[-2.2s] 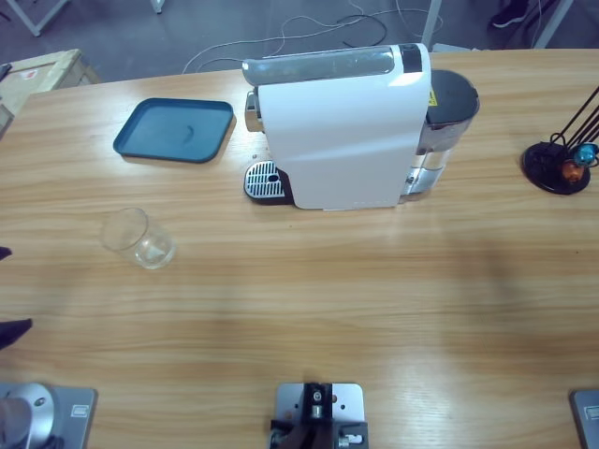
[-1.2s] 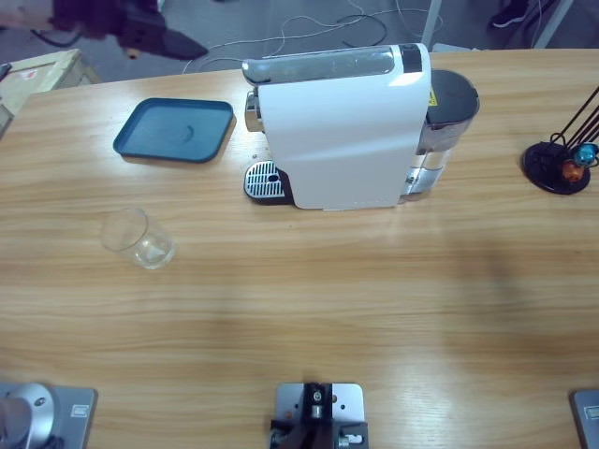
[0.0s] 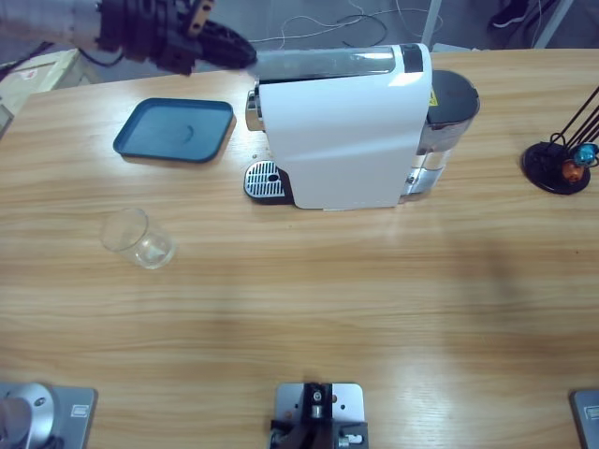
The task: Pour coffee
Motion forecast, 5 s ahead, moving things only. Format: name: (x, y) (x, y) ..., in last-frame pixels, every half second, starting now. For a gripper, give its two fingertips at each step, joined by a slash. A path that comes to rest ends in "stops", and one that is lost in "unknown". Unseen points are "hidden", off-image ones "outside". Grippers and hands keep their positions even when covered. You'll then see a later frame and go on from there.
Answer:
silver coffee machine lid: (319, 63) (387, 24) stops
blue coffee capsule: (586, 154) (586, 154) (586, 154) (586, 154) hidden (589, 147) hidden hidden (503, 36) (379, 48) (280, 59)
left gripper: (254, 51)/(256, 61) (194, 34)/(216, 51) (98, 147)/(149, 208) (98, 148)/(149, 206) (100, 148)/(150, 206) (101, 146)/(151, 204) (104, 141)/(155, 199) (109, 140)/(161, 196) (109, 144)/(160, 200) (107, 151)/(157, 207) (106, 157)/(156, 213)
right gripper: outside outside (574, 166)/(597, 137) (563, 162)/(592, 139) (567, 158)/(586, 140) (568, 158)/(579, 139) outside outside (488, 64)/(493, 42) (374, 76)/(377, 47) (283, 84)/(284, 51)

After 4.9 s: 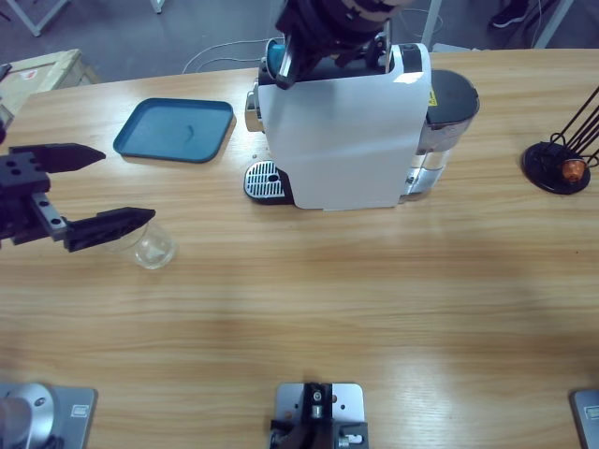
silver coffee machine lid: (387, 24) (387, 24) (387, 24) (387, 24) (387, 24) (354, 26) (315, 52) (316, 63) stops
left gripper: (106, 156)/(155, 212) (107, 160)/(156, 215) (109, 165)/(157, 220) (102, 161)/(152, 216) (96, 158)/(146, 213) (95, 158)/(146, 212) (95, 158)/(146, 212) (95, 160)/(146, 213) (65, 156)/(121, 191) (101, 207)/(139, 220) (137, 230)/(161, 233)
right gripper: (283, 85)/(284, 51) (286, 81)/(287, 51) (291, 93)/(299, 41) outside outside (311, 7)/(304, 0) (275, 51)/(272, 44) (281, 67)/(278, 60) (294, 75)/(290, 62) (394, 138)/(443, 93) (463, 179)/(545, 113)

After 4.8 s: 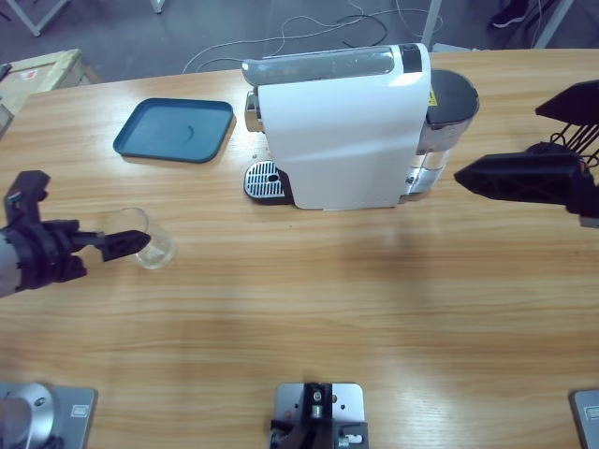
clear glass cup: (138, 239) (138, 239) (150, 216) (186, 186) (225, 166) (235, 165) (245, 164) (253, 164) stops
left gripper: (123, 238)/(151, 238) (141, 226)/(166, 227) (152, 192)/(185, 216) (190, 156)/(218, 198) (233, 137)/(246, 180) (229, 133)/(243, 180) (224, 129)/(239, 180) (214, 130)/(231, 182) (178, 151)/(206, 192) (149, 167)/(186, 200) (151, 165)/(188, 198)
right gripper: (454, 176)/(535, 111) (476, 174)/(558, 110) outside outside outside outside outside outside outside (408, 17)/(407, 13) (410, 30)/(408, 25)

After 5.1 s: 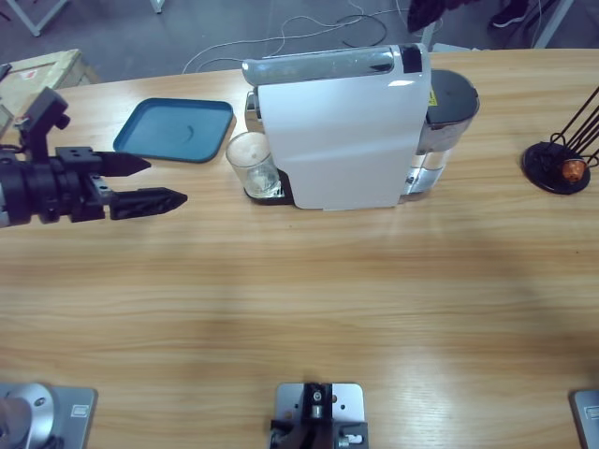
left gripper: (152, 165)/(188, 197) (154, 166)/(190, 197) (156, 165)/(192, 198) (159, 164)/(195, 198) (161, 163)/(197, 197) (161, 160)/(197, 194) (160, 158)/(197, 193) (161, 157)/(197, 193) (164, 159)/(200, 197) stops
right gripper: (410, 33)/(408, 28) (412, 40)/(409, 36) (404, 38)/(402, 33) (393, 30)/(391, 25) (380, 27)/(378, 23) (376, 36)/(373, 31) (381, 36)/(379, 31) (484, 134)/(527, 113) (539, 204)/(597, 162) (541, 215)/(597, 165) (538, 215)/(597, 164)

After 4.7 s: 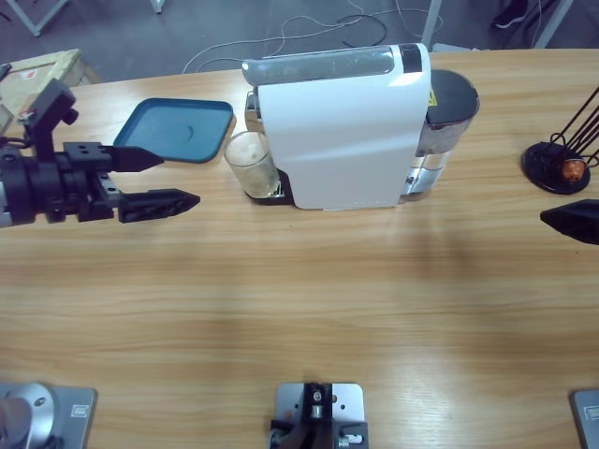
clear glass cup: (252, 164) (251, 164) (251, 164) (251, 164) (251, 164) (251, 164) (251, 164) (251, 164) (251, 164) (251, 164) (228, 156)
left gripper: (165, 160)/(200, 199) (164, 160)/(200, 199) (164, 160)/(199, 198) (163, 158)/(199, 198) (161, 156)/(197, 197) (160, 156)/(197, 198) (161, 152)/(199, 195) (183, 144)/(220, 185) (204, 135)/(240, 175) (229, 133)/(262, 170) (222, 132)/(252, 162)
right gripper: (540, 216)/(597, 166) (537, 215)/(596, 164) (533, 214)/(593, 162) (529, 215)/(590, 163) (525, 216)/(587, 164) (524, 217)/(585, 165) (518, 222)/(578, 168) (518, 231)/(577, 178) (517, 241)/(576, 188) (518, 250)/(576, 197) (521, 255)/(579, 201)

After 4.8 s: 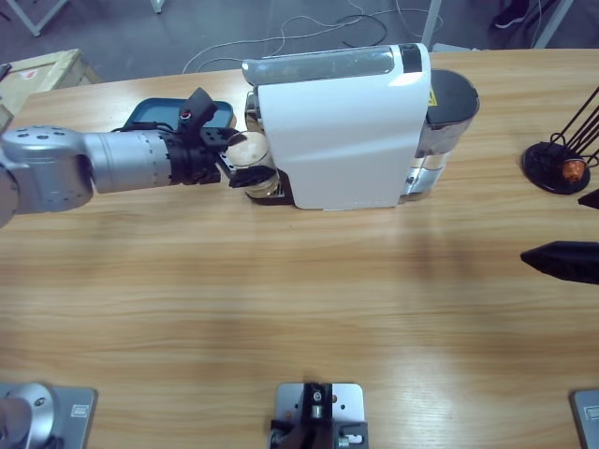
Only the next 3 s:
clear glass cup: (252, 164) (193, 145) (156, 117) (155, 112) (160, 118) stops
left gripper: (247, 138)/(276, 171) (184, 125)/(216, 148) (147, 103)/(178, 113) (148, 99)/(176, 104) (149, 105)/(178, 112) (134, 123)/(169, 139) (110, 164)/(151, 200)
right gripper: (520, 255)/(577, 201) (523, 253)/(580, 200) (515, 249)/(573, 196) (498, 244)/(557, 193) (495, 246)/(554, 196) (511, 257)/(567, 206) (543, 277)/(594, 225)

